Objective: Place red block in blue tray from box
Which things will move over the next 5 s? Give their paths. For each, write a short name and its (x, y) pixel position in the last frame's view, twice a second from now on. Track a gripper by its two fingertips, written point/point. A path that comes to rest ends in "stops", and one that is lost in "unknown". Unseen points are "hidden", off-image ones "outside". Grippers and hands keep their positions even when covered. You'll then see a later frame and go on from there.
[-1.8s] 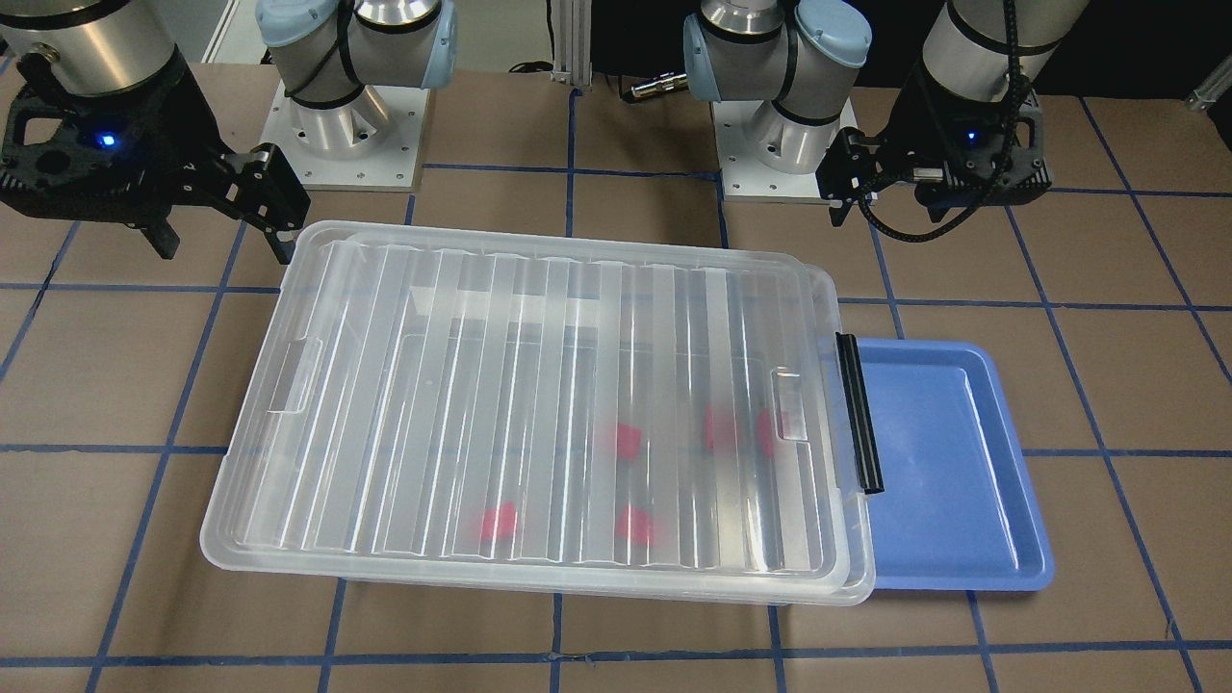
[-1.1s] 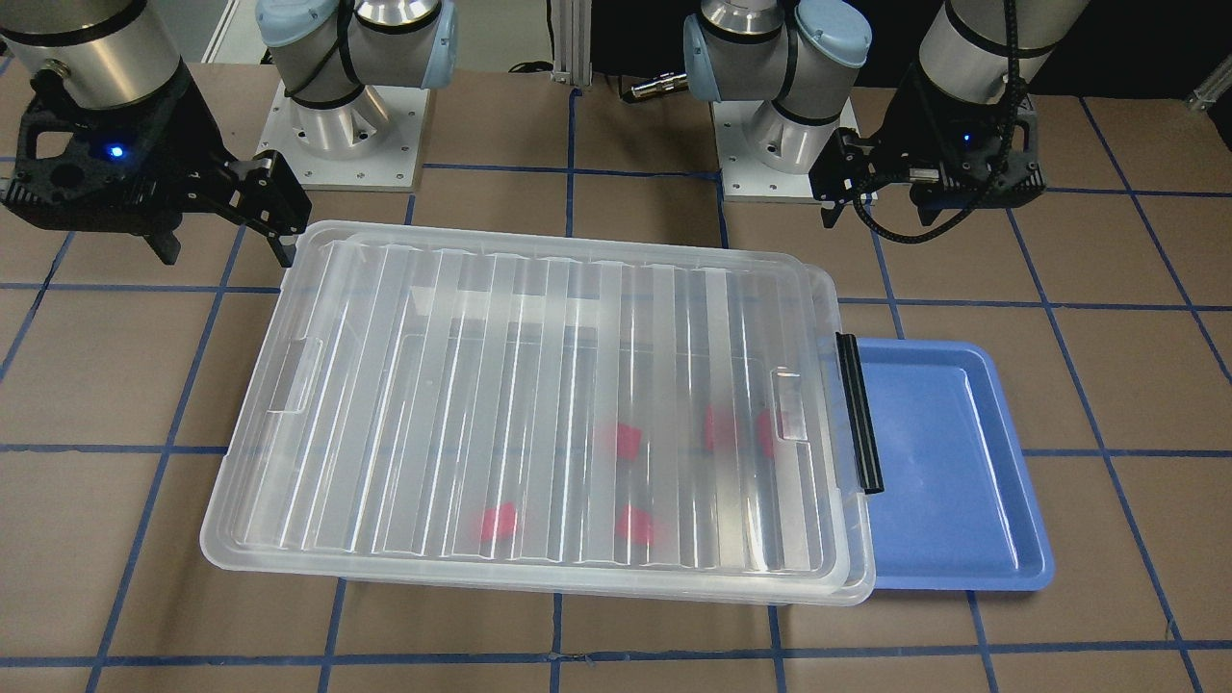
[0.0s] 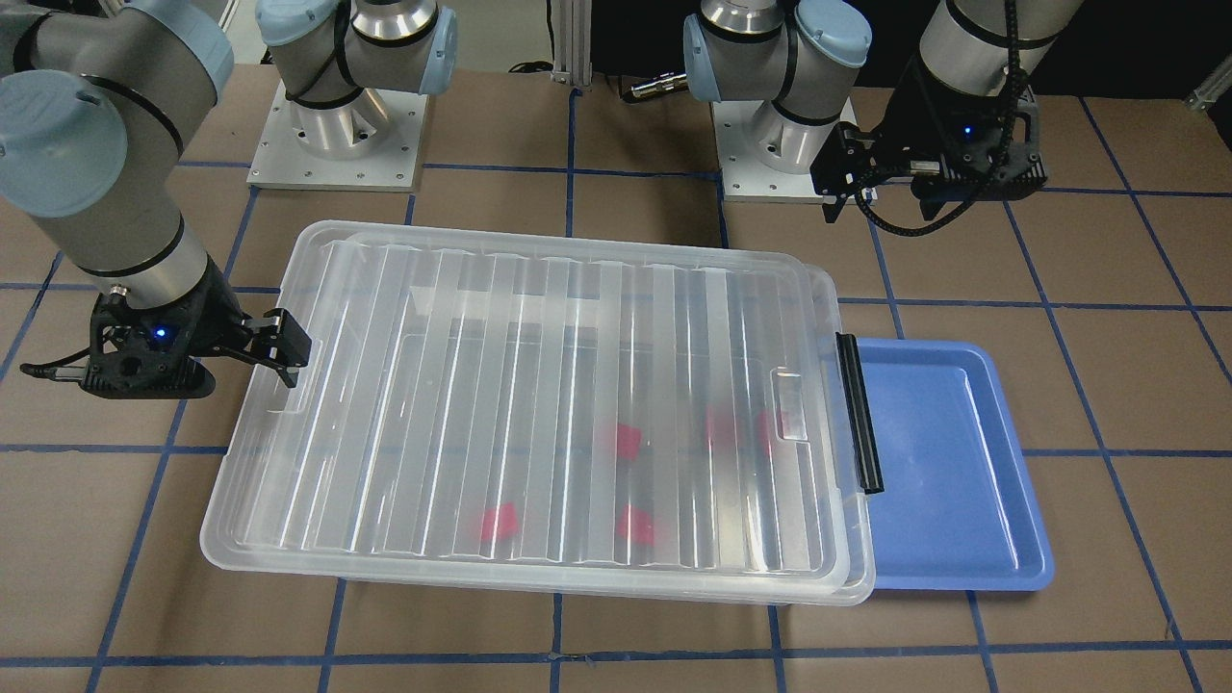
clear plastic box lid: (549, 404) (536, 403) (505, 401) (471, 399) (427, 395) (377, 390) (328, 385) (320, 385) stops
robot's left gripper: (919, 214)/(832, 215) (919, 214)/(832, 215) (919, 214)/(832, 215) (918, 217)/(831, 217) (921, 225)/(835, 227) (927, 227)/(840, 231) (929, 227)/(841, 229) (872, 265)/(788, 260) (809, 322)/(729, 314) (779, 357)/(708, 349) (763, 377)/(702, 371)
robot's right gripper: (291, 378)/(202, 380) (262, 384)/(174, 387) (244, 385)/(154, 390) (191, 383)/(100, 392) (130, 377)/(36, 388) (75, 367)/outside (45, 358)/outside (26, 352)/outside outside (80, 233)/outside (244, 238)/(138, 231)

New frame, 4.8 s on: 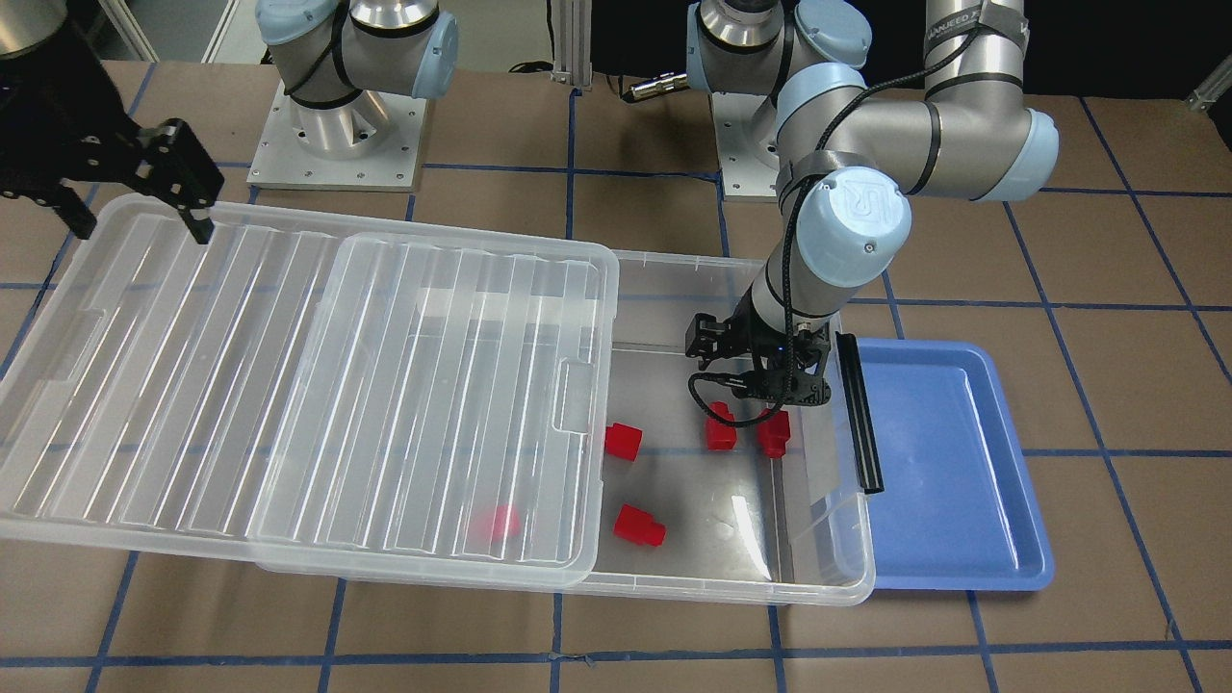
red block: (720, 427) (720, 427) (720, 427) (720, 427) (720, 427) (721, 428) (723, 432) (792, 423) (901, 408) (994, 399) (983, 427)
robot's left gripper: (765, 371)/(704, 364) (757, 393)/(697, 389) (750, 412)/(692, 409) (744, 418)/(687, 415) (739, 417)/(687, 414) (728, 417)/(693, 415) (720, 422)/(705, 421) (737, 410)/(720, 409) (808, 363)/(788, 363) (987, 370)/(969, 371) (986, 412)/(971, 411)
robot's right gripper: (200, 237)/(92, 233) (293, 240)/(191, 230) (301, 241)/(199, 232) (300, 241)/(198, 232) (299, 242)/(197, 232) (299, 242)/(198, 233) (300, 242)/(198, 234) (300, 242)/(198, 234) (290, 246)/(188, 237) (174, 252)/(69, 244) (37, 252)/outside

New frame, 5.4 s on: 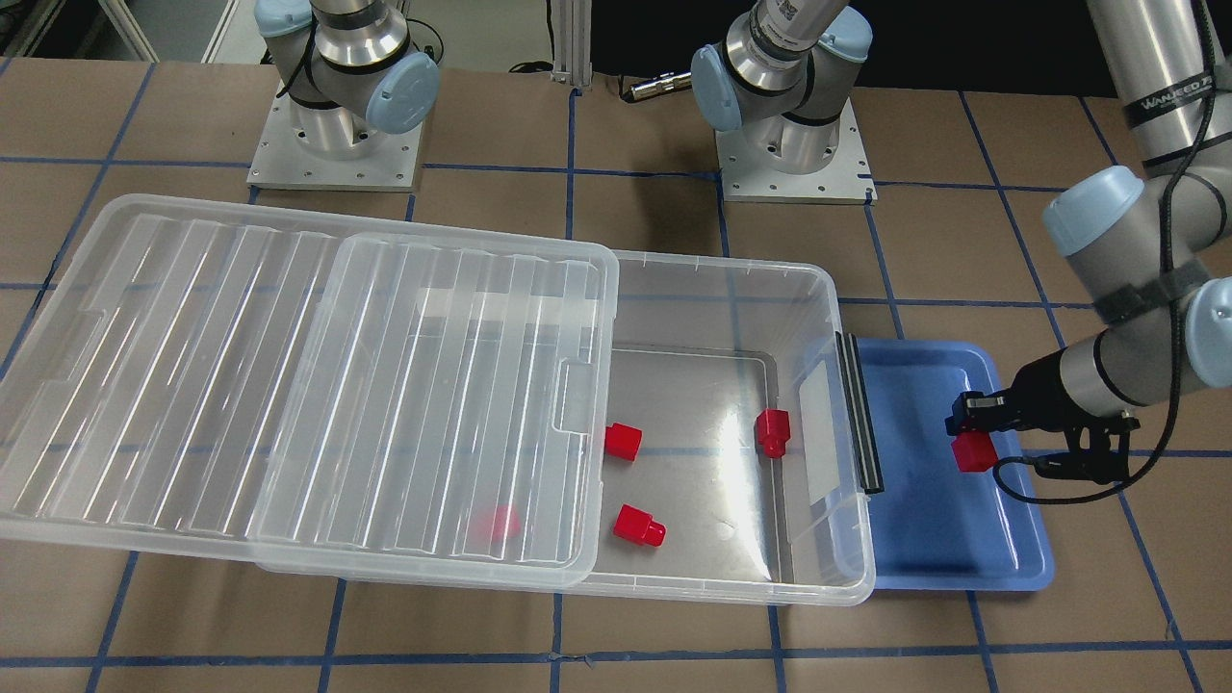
clear plastic box lid: (314, 385) (320, 386) (326, 386) (341, 388) (384, 392) (428, 396) (466, 398) (503, 401) (539, 403) (551, 404) (551, 404)
red block: (974, 450) (961, 455) (948, 460) (937, 464) stops
robot's left gripper: (962, 435)/(948, 435) (941, 448)/(926, 446) (956, 450)/(914, 443) (1002, 445)/(938, 434) (1048, 375)/(973, 368) (1004, 301)/(919, 290) (925, 279)/(839, 261) (906, 284)/(820, 266) (902, 278)/(818, 268) stops
robot's right gripper: outside outside (1, 348)/outside (45, 360)/outside (89, 371)/(5, 374) (137, 382)/(52, 385) (196, 391)/(110, 393) (228, 398)/(142, 398) (246, 404)/(159, 403) (212, 384)/(116, 382) (190, 273)/(84, 269)

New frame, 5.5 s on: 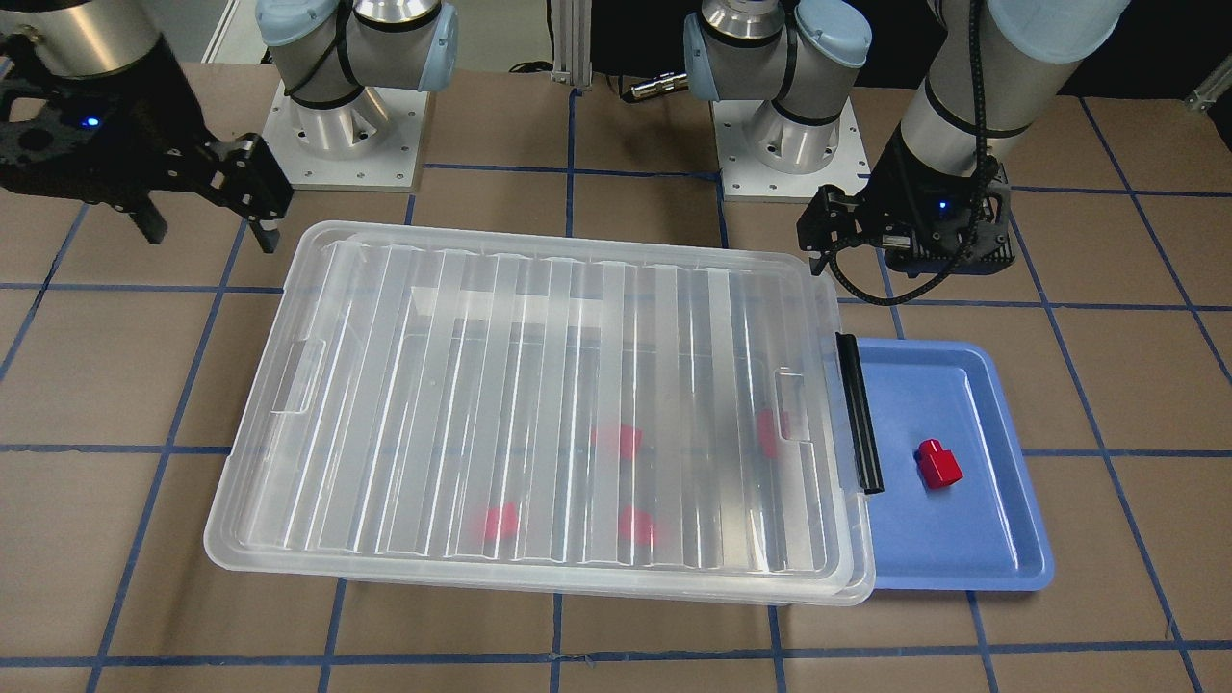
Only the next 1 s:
robot's right gripper: (277, 246)/(173, 237) (343, 252)/(242, 245) (346, 254)/(245, 247)

